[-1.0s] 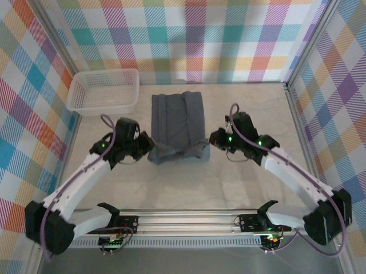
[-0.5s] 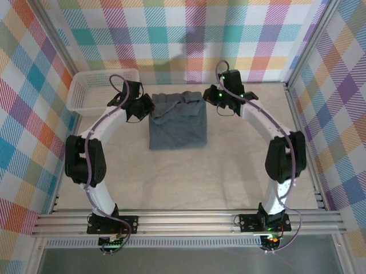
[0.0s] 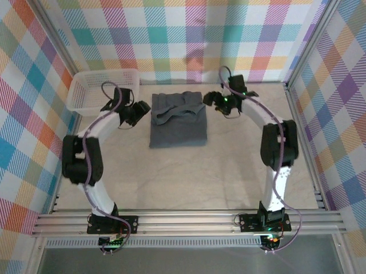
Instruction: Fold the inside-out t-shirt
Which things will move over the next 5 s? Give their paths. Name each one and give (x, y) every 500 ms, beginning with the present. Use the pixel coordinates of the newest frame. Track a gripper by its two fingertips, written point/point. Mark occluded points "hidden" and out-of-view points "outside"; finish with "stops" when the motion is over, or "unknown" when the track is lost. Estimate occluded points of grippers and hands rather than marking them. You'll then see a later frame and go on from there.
dark grey t-shirt: (178, 120) (180, 124) (184, 145) (187, 158) (187, 158) (185, 154) (185, 153) (185, 153) (185, 153) (186, 153) (183, 126)
robot's left gripper: (141, 118)/(149, 110) (153, 147)/(154, 146) (149, 187)/(160, 179) (155, 167)/(168, 157) (164, 155)/(164, 155) (154, 138)/(160, 130) (144, 132)/(155, 125) (152, 132)/(160, 131) (160, 131)/(161, 131) (162, 131)/(162, 131) (156, 111)/(156, 111)
robot's right gripper: (203, 103)/(214, 109) (203, 139)/(204, 140) (214, 171)/(222, 174) (204, 141)/(213, 146) (203, 138)/(203, 139) (200, 117)/(205, 121) (206, 118)/(215, 122) (205, 121)/(214, 124) (203, 127)/(213, 130) (203, 127)/(205, 128) (202, 110)/(202, 110)

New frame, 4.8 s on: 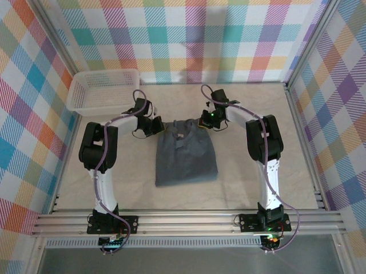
dark grey t-shirt: (186, 153) (179, 85) (184, 135) (185, 155) (196, 152) (226, 143) (256, 134) (270, 118) (273, 99) (275, 95) (275, 95)
robot's left gripper: (163, 129)/(163, 129) (147, 89)/(147, 89) (154, 154)/(154, 154) (152, 151)/(152, 150) (145, 150)/(154, 144) (195, 154)/(203, 151) (224, 136)/(235, 133) (173, 135)/(185, 133) (157, 149)/(170, 147) (121, 144)/(143, 139) (107, 145)/(127, 141)
robot's right gripper: (200, 125)/(200, 125) (211, 87)/(211, 87) (218, 158)/(218, 158) (213, 146)/(213, 146) (218, 137)/(226, 140) (239, 139)/(250, 148) (268, 134)/(275, 148) (266, 131)/(270, 138) (264, 99)/(270, 105) (263, 110)/(279, 120) (243, 139)/(261, 141)

